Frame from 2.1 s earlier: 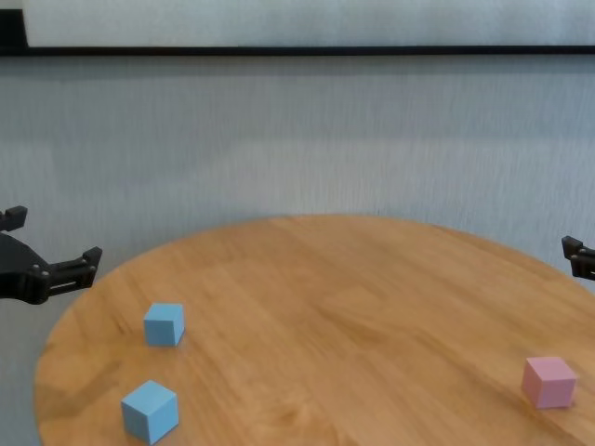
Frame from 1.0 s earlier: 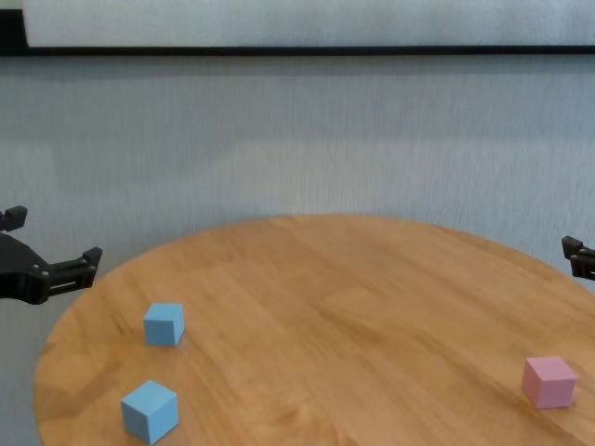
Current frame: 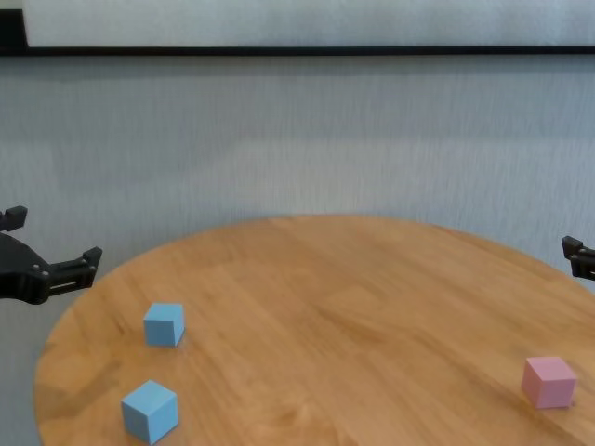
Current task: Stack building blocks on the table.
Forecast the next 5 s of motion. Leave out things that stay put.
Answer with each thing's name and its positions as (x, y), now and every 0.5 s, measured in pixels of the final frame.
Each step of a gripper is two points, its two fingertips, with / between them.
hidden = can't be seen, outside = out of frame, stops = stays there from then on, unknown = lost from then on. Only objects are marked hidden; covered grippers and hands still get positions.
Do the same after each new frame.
robot's left gripper: (25, 203)/(94, 240) (31, 206)/(99, 243) (63, 229)/(125, 272) (103, 282)/(158, 326) (113, 327)/(167, 367) (104, 346)/(158, 387) (108, 349)/(161, 388) (116, 353)/(169, 392) (122, 363)/(175, 402) (124, 375)/(177, 412) (123, 379)/(177, 414)

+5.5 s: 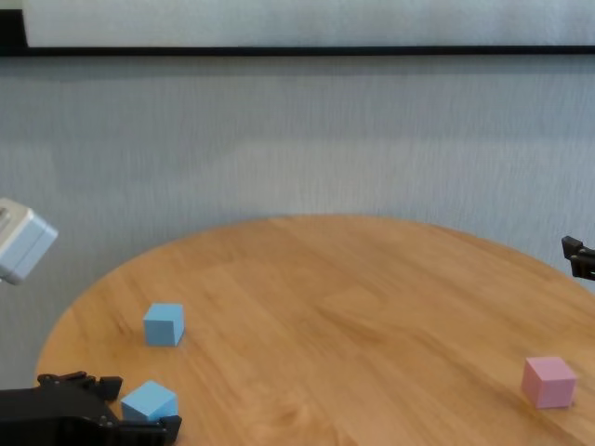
light blue cube: (150, 412) (149, 410) (149, 409) (152, 406) (156, 402) (161, 398) (214, 355) (266, 343) (318, 360) (339, 369) (361, 379)
robot's left gripper: (122, 377)/(176, 413) (123, 379)/(175, 416) (126, 382)/(171, 413) (134, 387)/(162, 407) (138, 390)/(159, 405) (164, 373)/(184, 390) (223, 336)/(242, 356) (274, 330)/(293, 350) (319, 343)/(338, 365) (351, 356)/(371, 378) (356, 363)/(375, 385)

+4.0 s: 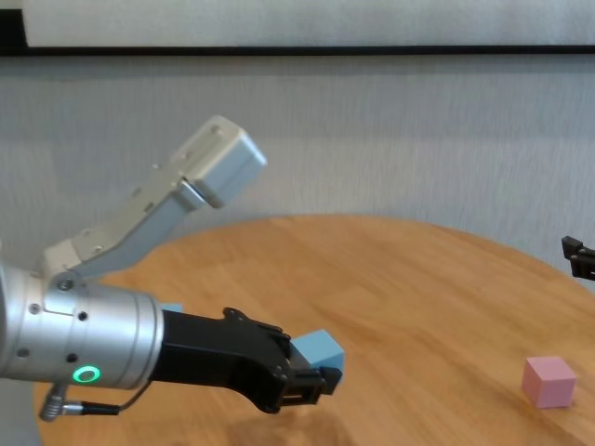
light blue cube: (318, 360) (339, 369) (361, 379) (348, 388) (338, 396) (338, 396) (338, 402) stops
robot's left gripper: (319, 343)/(338, 365) (351, 356)/(371, 378) (356, 363)/(375, 385) (343, 371)/(362, 392) (335, 378)/(354, 398) (333, 374)/(358, 401) (327, 358)/(366, 399) (310, 311)/(360, 355) (268, 241)/(326, 270) (228, 201)/(290, 225) (204, 182)/(267, 209)

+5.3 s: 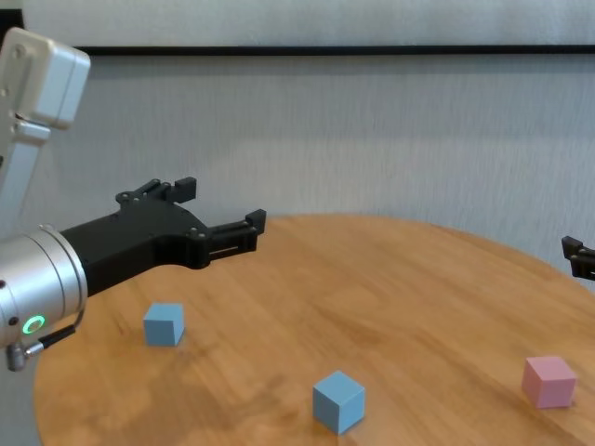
robot's right gripper: (557, 245)/outside (557, 245)/outside (557, 245)/outside (557, 245)/outside (557, 245)/outside (557, 245)/outside (557, 245)/outside (557, 245)/outside (557, 246)/outside (552, 250)/outside (532, 284)/outside

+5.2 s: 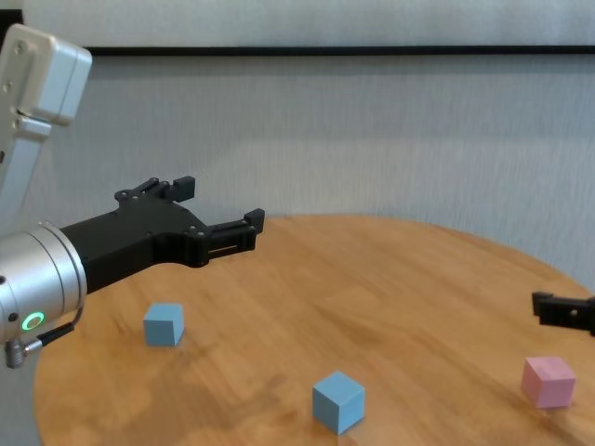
robot's right gripper: (523, 305)/outside (503, 339)/(579, 324) (498, 356)/(573, 344) (497, 371)/(572, 361) (496, 376)/(571, 368) (497, 376)/(572, 369) (496, 377)/(571, 371) (494, 376)/(570, 370) (499, 376)/(564, 370) (511, 375)/(552, 371) (518, 374)/(546, 372)

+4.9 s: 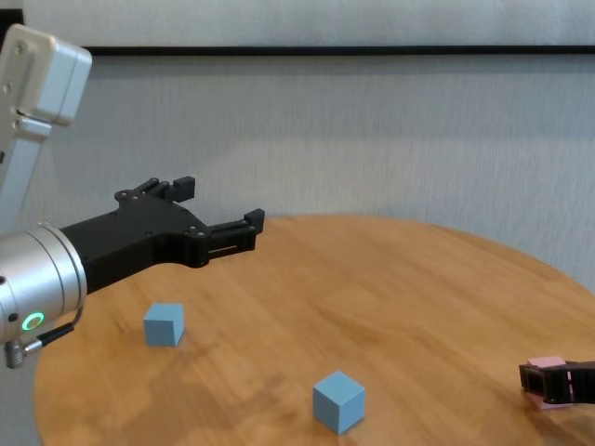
pink cube: (550, 383) (550, 383) (543, 368) (470, 344) (417, 330) (379, 337) (358, 348) (355, 364) (353, 372) stops
robot's right gripper: (518, 374)/(547, 372) (517, 372)/(545, 370) (496, 357)/(523, 352) (432, 336)/(456, 328) (376, 328)/(398, 317) (341, 337)/(362, 325) (319, 361)/(340, 346) (318, 376)/(339, 359) stops

